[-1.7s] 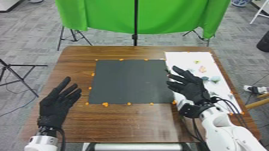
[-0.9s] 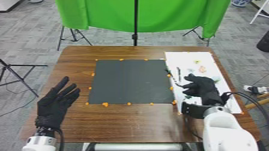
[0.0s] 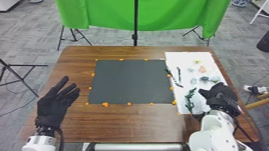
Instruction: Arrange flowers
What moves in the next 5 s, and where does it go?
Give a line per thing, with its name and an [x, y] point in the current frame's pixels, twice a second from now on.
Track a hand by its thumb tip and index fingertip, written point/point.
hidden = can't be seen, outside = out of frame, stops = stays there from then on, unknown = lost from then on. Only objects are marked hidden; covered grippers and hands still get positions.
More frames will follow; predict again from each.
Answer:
green leafy sprig: [190, 101] hidden hidden hidden hidden hidden [110, 93] stops
left robot hand: [54, 89]/[66, 77] [54, 89]/[66, 77] [53, 89]/[66, 76] [51, 86]/[64, 73] [50, 82]/[63, 68] [51, 73]/[65, 60] [56, 70]/[71, 57] [51, 74]/[66, 60] [47, 83]/[61, 70] [48, 88]/[61, 75] [49, 89]/[62, 75]
right robot hand: [200, 91]/[212, 87] [191, 95]/[199, 89] [182, 100]/[186, 92] [147, 93]/[149, 85] [116, 88]/[117, 80] [106, 91]/[106, 82] [105, 94]/[106, 85] [101, 92]/[104, 80] [130, 78]/[135, 67] [180, 77]/[186, 69] [208, 92]/[217, 85]

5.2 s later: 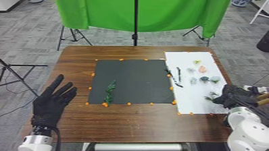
thin branching sprig with buds: [219, 101] [222, 102] [208, 92] [167, 89] [138, 91] [129, 92] stops
right robot hand: [213, 101]/[223, 93] [220, 102]/[225, 96] [209, 93]/[213, 87] [168, 89]/[171, 82] [138, 89]/[141, 82] [127, 89]/[130, 83] [124, 87]/[128, 80] [122, 84]/[128, 76] [130, 81]/[137, 73] [152, 79]/[159, 71] [170, 77]/[176, 70]

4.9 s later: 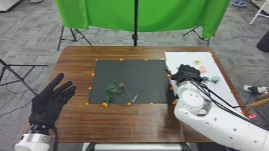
dark green forked stem: [175, 77] [175, 77] [174, 77] [170, 73] [156, 82] [148, 92] stops
right robot hand: [171, 78]/[177, 70] [168, 76]/[171, 71] [169, 77]/[171, 71] [166, 73]/[168, 66] [153, 83]/[155, 76] [146, 91]/[148, 84] [148, 89]/[152, 80] [161, 86]/[167, 77] [181, 84]/[187, 74] [191, 83]/[196, 74] [186, 83]/[190, 76]

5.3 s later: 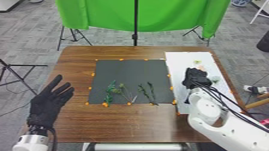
left robot hand: [47, 89]/[60, 76] [42, 85]/[56, 71] [41, 78]/[55, 64] [42, 71]/[56, 56] [39, 79]/[53, 65] [41, 86]/[54, 73] [42, 88]/[55, 75] stops
right robot hand: [184, 83]/[187, 77] [134, 80]/[134, 73] [108, 85]/[105, 76] [102, 90]/[99, 79] [97, 82]/[99, 69] [139, 68]/[141, 57] [163, 69]/[165, 60] [179, 75]/[182, 67] [196, 81]/[198, 74] [197, 80]/[199, 74] [185, 77]/[187, 70]

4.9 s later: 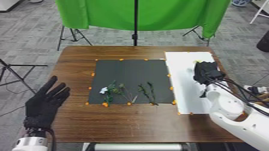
pale mint rose: hidden hidden [218, 81] [218, 81] [218, 81] [218, 81] hidden hidden [218, 81] hidden [167, 68]
left robot hand: [42, 90]/[55, 77] [43, 86]/[56, 73] [44, 79]/[58, 66] [47, 68]/[62, 54] [45, 73]/[60, 59] [39, 84]/[53, 70] [35, 91]/[48, 78] [35, 93]/[48, 80] [37, 94]/[50, 81] stops
right robot hand: [195, 78]/[197, 72] [146, 70]/[146, 63] [114, 68]/[112, 60] [107, 74]/[104, 65] [101, 77]/[101, 65] [116, 66]/[119, 55] [163, 61]/[168, 52] [207, 79]/[214, 71] [213, 79]/[219, 71] [207, 81]/[211, 74] [174, 73]/[177, 67]

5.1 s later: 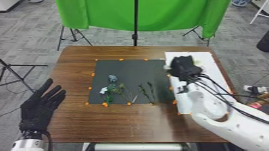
pale mint rose: [167, 68] [144, 74] [121, 80] [112, 85] [113, 87] stops
left robot hand: [37, 93]/[50, 80] [39, 91]/[52, 78] [40, 89]/[54, 76] [41, 88]/[55, 75] [40, 89]/[54, 76] [40, 91]/[54, 78] stops
right robot hand: [168, 71]/[171, 65] [146, 77]/[146, 70] [124, 82]/[122, 75] [116, 86]/[113, 75] [118, 84]/[116, 70] [149, 70]/[151, 59] [187, 62]/[191, 54] [188, 69]/[192, 61] [182, 68]/[186, 61] [179, 64]/[182, 58] [137, 73]/[137, 65]

